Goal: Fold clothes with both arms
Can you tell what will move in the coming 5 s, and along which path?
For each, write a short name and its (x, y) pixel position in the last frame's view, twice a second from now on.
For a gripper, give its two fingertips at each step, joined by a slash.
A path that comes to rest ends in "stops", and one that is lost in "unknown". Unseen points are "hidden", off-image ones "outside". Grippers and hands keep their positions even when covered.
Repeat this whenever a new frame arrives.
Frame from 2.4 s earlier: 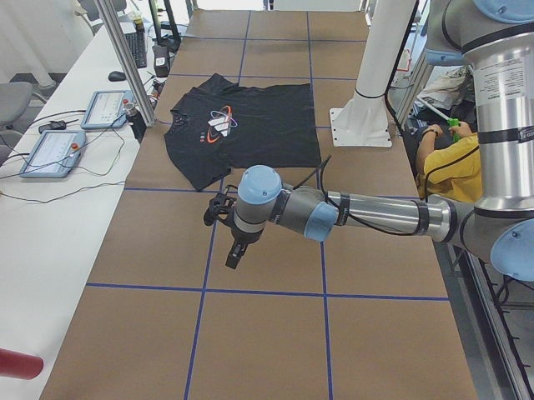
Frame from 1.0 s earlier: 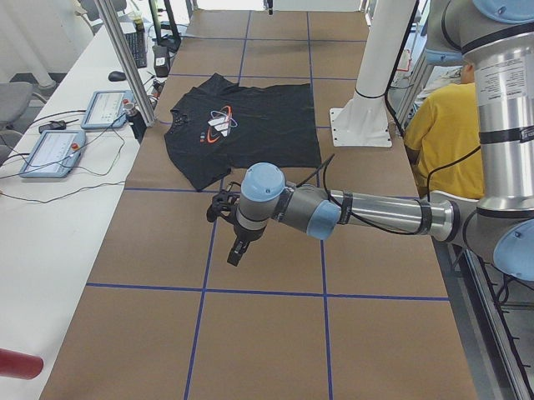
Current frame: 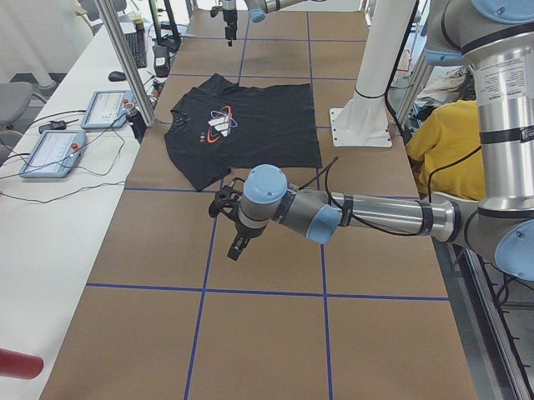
robot's right gripper: (228, 51)/(232, 45) (215, 64)/(220, 57) (211, 73)/(217, 68) (213, 77)/(218, 73) (214, 76)/(219, 72) (215, 76)/(218, 73) (217, 73)/(217, 73) (214, 68)/(214, 68) (209, 80)/(209, 79) (210, 93)/(210, 93) (211, 97)/(211, 97)

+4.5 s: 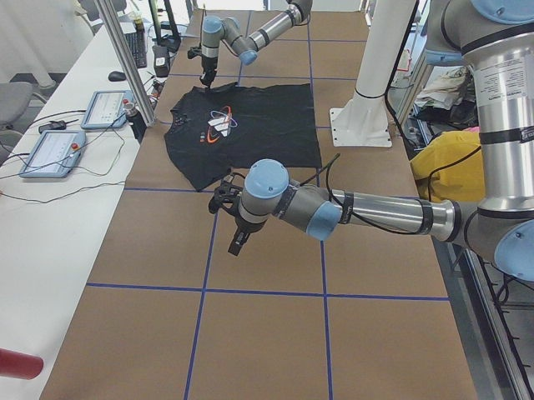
robot's left gripper: (235, 249)/(249, 223) (235, 248)/(249, 223) (232, 245)/(245, 220) (214, 215)/(226, 191) (197, 182)/(208, 162) (194, 188)/(204, 170) (200, 187)/(206, 175) (193, 191)/(199, 180) (194, 192)/(199, 182) (195, 190)/(198, 184) (197, 188)/(197, 187)
robot's right gripper: (209, 92)/(210, 92) (211, 97)/(211, 97) (210, 98)/(210, 98) (207, 101)/(212, 96) (218, 94)/(226, 89) (240, 84)/(247, 80) (244, 83)/(251, 79) stops

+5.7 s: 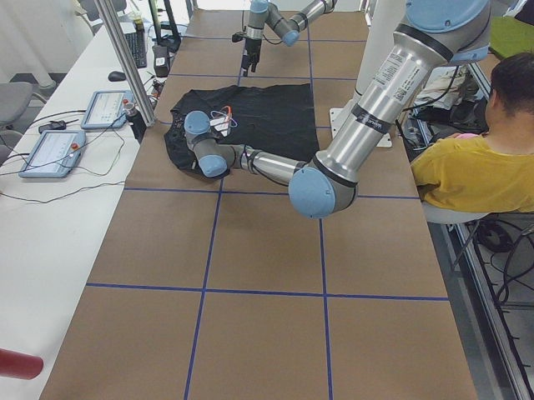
robot's left gripper: (199, 166)/(199, 166) (204, 138)/(204, 138) (203, 132)/(203, 132) (199, 135)/(199, 135) (198, 135)/(198, 133) (203, 133)/(206, 117) (224, 140)/(226, 122) (235, 135)/(238, 117) stops
robot's right gripper: (246, 78)/(254, 74) (250, 61)/(256, 57) (251, 58)/(257, 54) (251, 58)/(257, 53) (251, 58)/(257, 53) (251, 58)/(258, 53) (270, 68)/(279, 64) (288, 76)/(297, 72) (298, 82)/(306, 77) (304, 85)/(311, 79) (308, 87)/(314, 81)

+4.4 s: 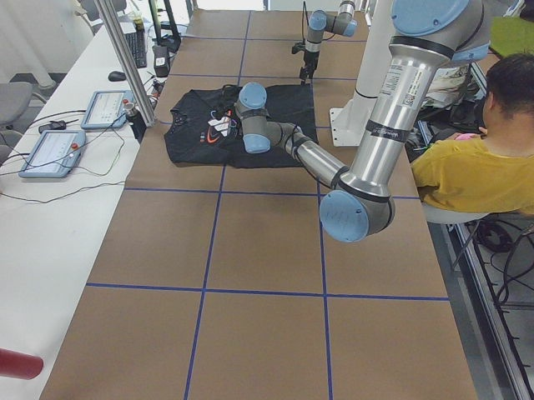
robot's left gripper: (238, 134)/(241, 115) (238, 135)/(241, 116) (237, 135)/(240, 116) (238, 136)/(241, 116) (256, 145)/(256, 123) (279, 158)/(275, 137) (302, 164)/(296, 147) (316, 168)/(310, 155) (322, 170)/(316, 158) (322, 169)/(319, 161) (321, 165)/(321, 164)
robot's right gripper: (304, 85)/(311, 79) (307, 86)/(314, 80) (309, 87)/(314, 83) (311, 85)/(311, 85) (317, 81)/(317, 81) (323, 81)/(323, 81) stops

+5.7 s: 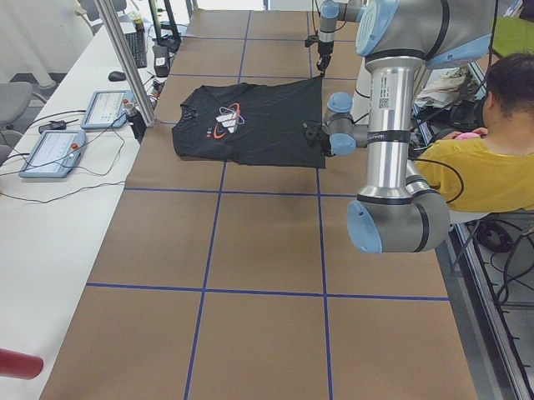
black printed T-shirt: (252, 123) (252, 123) (252, 123) (252, 123) (252, 123) (252, 123) (252, 123) (250, 122) (248, 121) (243, 121) (237, 122)
robot's left gripper: (322, 154)/(322, 154) (326, 166)/(322, 156) (326, 166)/(322, 158) (326, 167)/(322, 160) (325, 168)/(322, 161) (325, 168)/(322, 162) (323, 163)/(323, 163) (326, 151)/(326, 151) (325, 132)/(325, 131) (293, 120)/(293, 120) (260, 125)/(260, 124)
robot's right gripper: (323, 77)/(323, 77) (323, 77)/(324, 76) (323, 77)/(324, 76) (323, 77)/(324, 76) (323, 76)/(324, 76) (323, 76)/(323, 76) (323, 76)/(323, 76) (324, 74)/(324, 74) (319, 64)/(319, 64) (299, 61)/(299, 61) (264, 61)/(264, 61)

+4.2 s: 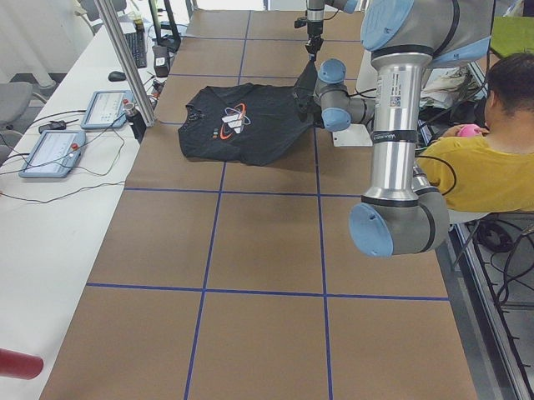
black printed T-shirt: (248, 121) (241, 121) (234, 122) (227, 122) (226, 123) stops
robot's left gripper: (317, 125)/(317, 124) (282, 120)/(281, 119) (248, 130)/(248, 130) (230, 141)/(230, 140) (213, 144)/(213, 144) (198, 153)/(198, 152) (193, 158)/(193, 158) (191, 159)/(189, 151) (190, 154)/(188, 146) stops
robot's right gripper: (315, 61)/(315, 61) (287, 62)/(287, 62) (253, 59)/(253, 59) (235, 58)/(235, 58) (225, 66)/(225, 66) (219, 70)/(219, 70) (216, 73)/(216, 73) (209, 77)/(220, 71) (232, 78)/(244, 74) (254, 85)/(266, 80) (260, 88)/(270, 84)

